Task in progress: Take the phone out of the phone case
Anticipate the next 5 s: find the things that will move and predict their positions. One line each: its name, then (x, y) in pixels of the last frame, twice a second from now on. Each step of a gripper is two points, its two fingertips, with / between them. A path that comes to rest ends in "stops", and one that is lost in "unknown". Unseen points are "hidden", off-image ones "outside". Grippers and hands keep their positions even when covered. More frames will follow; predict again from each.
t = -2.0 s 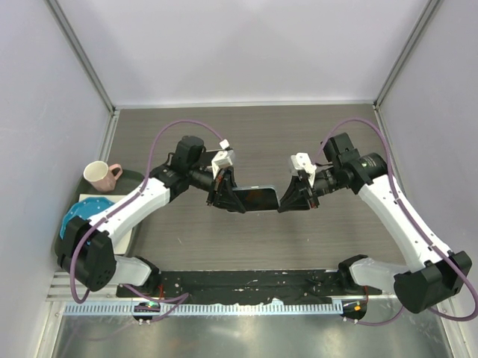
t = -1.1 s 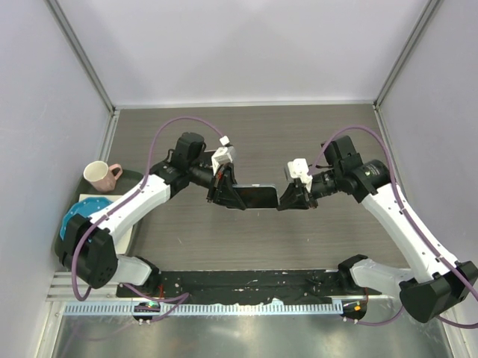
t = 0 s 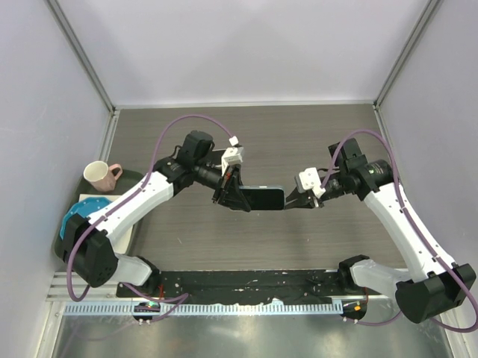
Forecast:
black smartphone: (258, 199) (258, 192) (258, 189) (257, 189) (255, 191) (252, 197) (249, 199) (247, 192) (245, 186) stops
clear phone case: (258, 198) (258, 192) (258, 189) (257, 188) (255, 191) (252, 197) (250, 199) (247, 192) (246, 186) stops
robot's left gripper: (253, 208)/(252, 210) (254, 202)/(253, 205) (254, 199)/(254, 202) (253, 199)/(253, 202) (250, 200)/(249, 203) (245, 207)/(244, 209) (243, 205)/(242, 208) (242, 200)/(241, 202) (240, 194)/(240, 196) stops
robot's right gripper: (283, 204)/(282, 201) (281, 191)/(281, 188) (280, 187)/(281, 184) (281, 189)/(281, 186) (281, 194)/(281, 190) (286, 193)/(288, 173) (281, 185)/(283, 160) (273, 178)/(275, 165) (272, 175)/(273, 160) (268, 173)/(269, 160) (264, 166)/(264, 160)

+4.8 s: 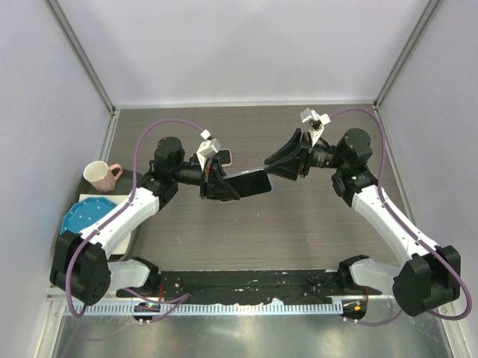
robot's right gripper: (265, 168)/(265, 160) (265, 172)/(264, 164) (265, 172)/(265, 166) (263, 170)/(263, 168) (263, 169)/(262, 167) (264, 167)/(263, 165) (265, 165)/(264, 164) (266, 163)/(265, 162) (267, 164)/(266, 163) (266, 162)/(265, 161) (266, 156)/(265, 155)

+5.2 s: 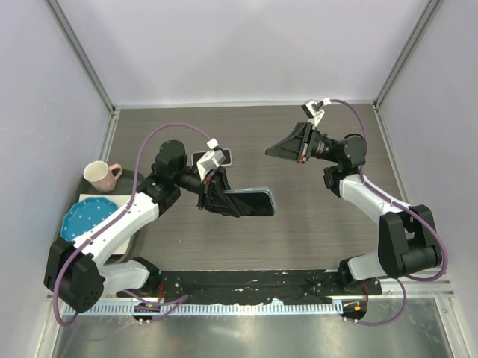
black smartphone: (246, 203) (244, 201) (244, 196) (244, 194) (243, 189) (242, 189) (242, 189) (240, 191) (236, 189) (232, 190) (239, 192)
clear phone case: (247, 202) (246, 200) (246, 194) (245, 192) (243, 189) (243, 188) (243, 188) (240, 189) (236, 188) (232, 187) (239, 187)
robot's left gripper: (242, 211)/(240, 214) (240, 208)/(239, 211) (240, 203)/(239, 206) (239, 202)/(238, 205) (239, 198)/(237, 201) (239, 198)/(238, 201) (238, 199)/(237, 201) (237, 201)/(236, 203) (236, 202)/(235, 205) (226, 200)/(226, 203) (236, 200)/(235, 203)
robot's right gripper: (267, 151)/(265, 150) (271, 161)/(268, 157) (269, 179)/(265, 171) (269, 182)/(266, 173) (272, 182)/(268, 173) (269, 184)/(266, 176) (267, 183)/(266, 180) (264, 183)/(263, 181) (263, 183)/(262, 181) (257, 183)/(257, 182) (259, 182)/(260, 177)

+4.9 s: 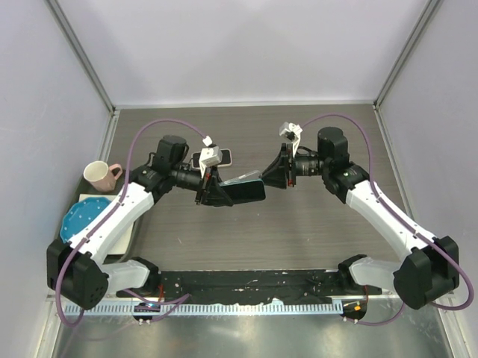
black smartphone: (239, 192) (243, 193) (243, 193) (246, 192) (250, 192) (255, 195) (260, 201) (264, 207) stops
clear phone case: (239, 187) (243, 190) (243, 190) (246, 189) (250, 188) (255, 192) (260, 197) (264, 203) stops
robot's left gripper: (234, 200)/(234, 203) (239, 202)/(238, 205) (239, 202)/(238, 205) (241, 200)/(241, 203) (245, 198)/(245, 201) (250, 200)/(250, 202) (254, 206)/(254, 208) (257, 213)/(258, 215) (253, 210)/(256, 218) (250, 204)/(256, 217) (247, 187)/(254, 206)
robot's right gripper: (258, 181)/(259, 177) (260, 189)/(260, 178) (260, 191)/(260, 180) (260, 189)/(260, 187) (262, 189)/(263, 187) (269, 194)/(270, 193) (274, 201)/(275, 200) (278, 209)/(280, 208) (279, 212)/(280, 211) stops

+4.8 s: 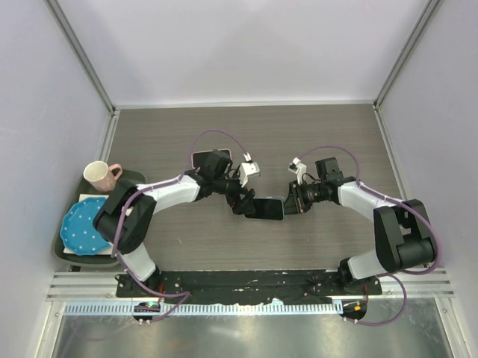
robot's left gripper: (248, 194)/(255, 210) (248, 183)/(254, 205) (261, 192)/(263, 217) (264, 197)/(265, 220) (265, 193)/(267, 217) (267, 194)/(268, 217) (268, 195)/(269, 218) (269, 196)/(270, 217) stops

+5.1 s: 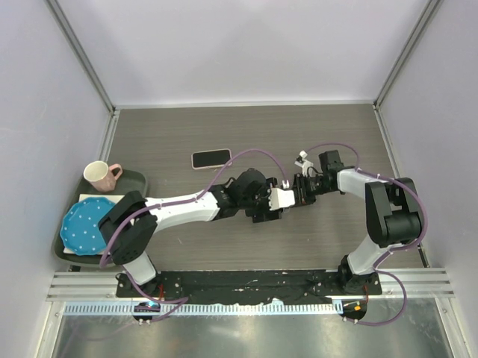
clear phone case: (271, 199) (277, 192) (291, 179) (316, 165) (318, 167) stops
robot's left gripper: (270, 194)/(273, 215) (268, 195)/(271, 215) (266, 196)/(269, 216) (266, 195)/(268, 216) (264, 194)/(266, 215) (263, 194)/(266, 215) (263, 194)/(266, 214) (263, 193)/(265, 214) (263, 193)/(265, 214) (262, 193)/(263, 214) (254, 195)/(251, 216)
robot's right gripper: (284, 206)/(286, 206) (288, 203)/(290, 203) (300, 187)/(302, 187) (329, 176)/(331, 177) (330, 178)/(335, 181) (324, 183)/(332, 188) (306, 178)/(315, 181) (310, 177)/(319, 178) (308, 181)/(317, 183) (306, 172)/(317, 174) (296, 169)/(305, 169)

